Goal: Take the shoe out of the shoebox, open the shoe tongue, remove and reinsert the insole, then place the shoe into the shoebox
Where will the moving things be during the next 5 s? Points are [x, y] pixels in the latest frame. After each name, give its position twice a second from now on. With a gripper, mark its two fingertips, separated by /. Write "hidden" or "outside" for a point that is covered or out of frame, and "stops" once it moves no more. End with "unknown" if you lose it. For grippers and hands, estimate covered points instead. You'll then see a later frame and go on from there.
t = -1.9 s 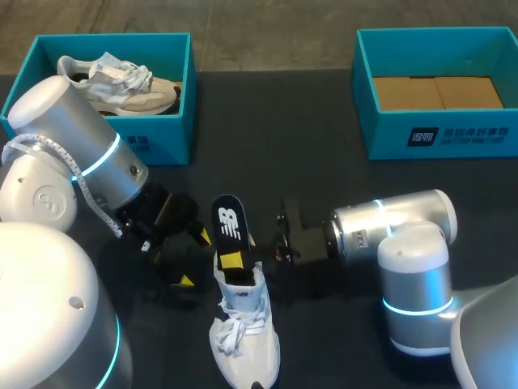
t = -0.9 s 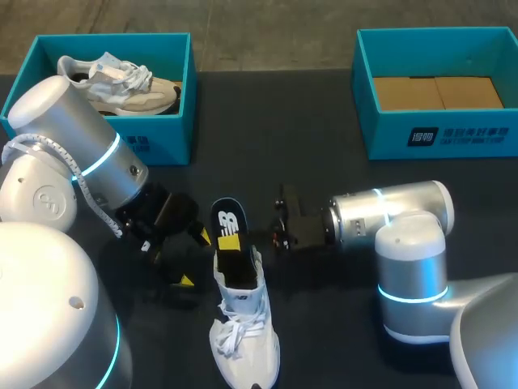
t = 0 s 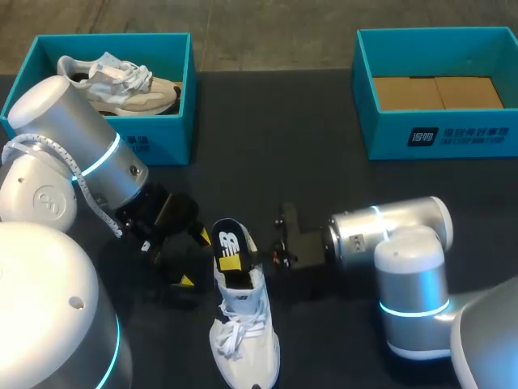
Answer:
black insole: [240, 293] [240, 294] [240, 299] [241, 303] stops
robot's right gripper: [220, 266]/[220, 265] [218, 258]/[219, 255] [220, 248]/[221, 248] [222, 263]/[222, 263] [219, 260]/[221, 257] [221, 250]/[223, 247] [225, 252]/[226, 252] [224, 267]/[225, 267] [218, 258]/[222, 254] [224, 256]/[230, 249] [226, 254]/[227, 254]

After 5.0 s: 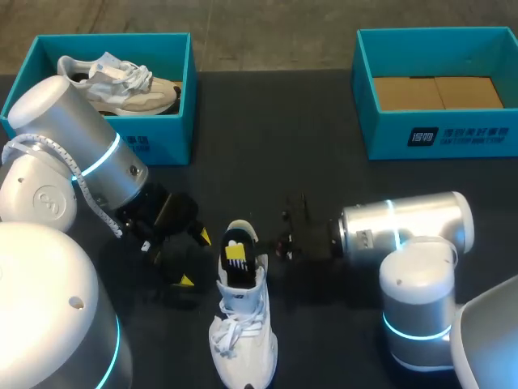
robot's left gripper: [205, 247]/[191, 283] [205, 247]/[191, 283] [205, 247]/[191, 283] [205, 247]/[191, 283] [205, 247]/[191, 283] [205, 247]/[191, 283] [205, 247]/[191, 283] [204, 245]/[190, 282] [181, 230]/[162, 265] [156, 215]/[132, 248] [140, 205]/[113, 236]
robot's right gripper: [226, 254]/[227, 254] [224, 266]/[225, 265] [214, 260]/[223, 249] [213, 251]/[227, 235] [218, 250]/[233, 232] [242, 242]/[260, 226] [258, 236]/[282, 225] [253, 239]/[280, 228] [249, 245]/[273, 239] [238, 240]/[257, 237] [236, 240]/[237, 240]

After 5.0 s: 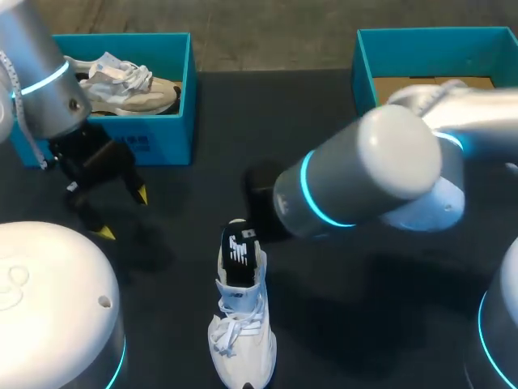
white sneaker: [242, 308] [242, 308] [242, 308] [242, 308] [242, 308] [242, 308] [242, 308] [242, 308] [247, 305] [251, 304] [252, 304]
black insole: [241, 301] [241, 301] [241, 301] [241, 302] [242, 305] [242, 309] [242, 310] [242, 310] [247, 308] [251, 306] [252, 307]
robot's left gripper: [140, 205]/[113, 236] [139, 202]/[110, 233] [130, 185]/[100, 217] [124, 179]/[92, 210] stops
robot's right gripper: [236, 240]/[237, 240] [233, 238]/[233, 238] [229, 240]/[229, 240] [238, 240]/[238, 240] [239, 246]/[239, 246] [242, 257]/[242, 257] [246, 270]/[246, 270] [241, 250]/[241, 250] [238, 240]/[238, 240] [236, 239]/[236, 239] [241, 252]/[241, 252]

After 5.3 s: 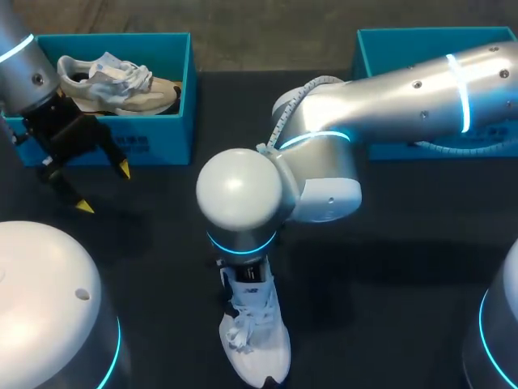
robot's right gripper: [244, 263]/[244, 263] [240, 244]/[240, 244] [238, 246]/[238, 246] [246, 262]/[246, 262] [243, 265]/[243, 265] [246, 276]/[246, 276] [244, 271]/[244, 271] [243, 267]/[243, 267] [245, 273]/[245, 273] [247, 269]/[247, 269] [235, 277]/[259, 268]

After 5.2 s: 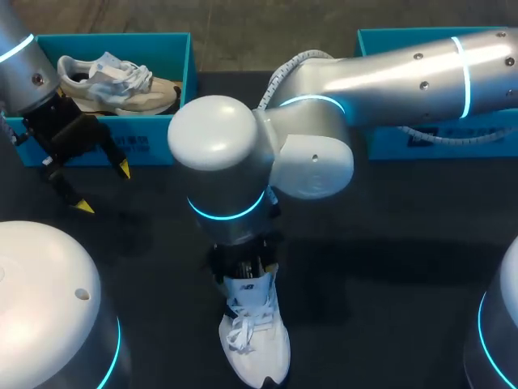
robot's right gripper: [231, 282]/[262, 271] [222, 290]/[267, 274] [223, 298]/[270, 284] [225, 301]/[274, 285] [230, 319]/[277, 300] [238, 316]/[263, 306] [245, 307]/[264, 300] [247, 288]/[263, 284] [246, 286]/[262, 282] [241, 278]/[256, 273] [235, 271]/[255, 261]

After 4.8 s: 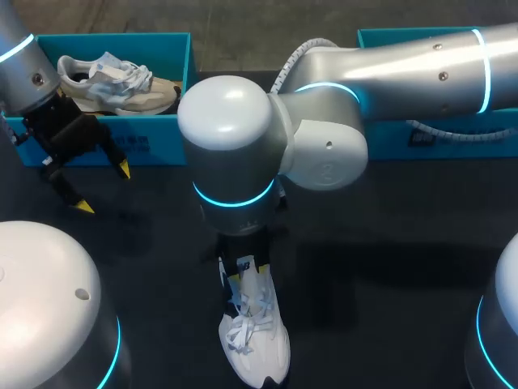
white sneaker: [252, 306] [252, 306] [252, 306] [252, 306] [252, 306] [252, 306] [252, 306] [252, 306] [250, 306] [251, 297] [261, 265]
black insole: hidden [252, 308] [252, 308] [252, 308] [252, 308] [252, 308] [252, 308] [252, 308] [250, 308] [251, 300] [261, 267]
robot's right gripper: [239, 277]/[256, 271] [223, 261]/[253, 235] [224, 261]/[243, 216] [234, 245]/[229, 199] [230, 236]/[217, 194] [236, 239]/[223, 200] [239, 244]/[225, 207] [243, 247]/[230, 211] [239, 242]/[235, 229] [242, 231]/[240, 225] [256, 182]/[254, 176]

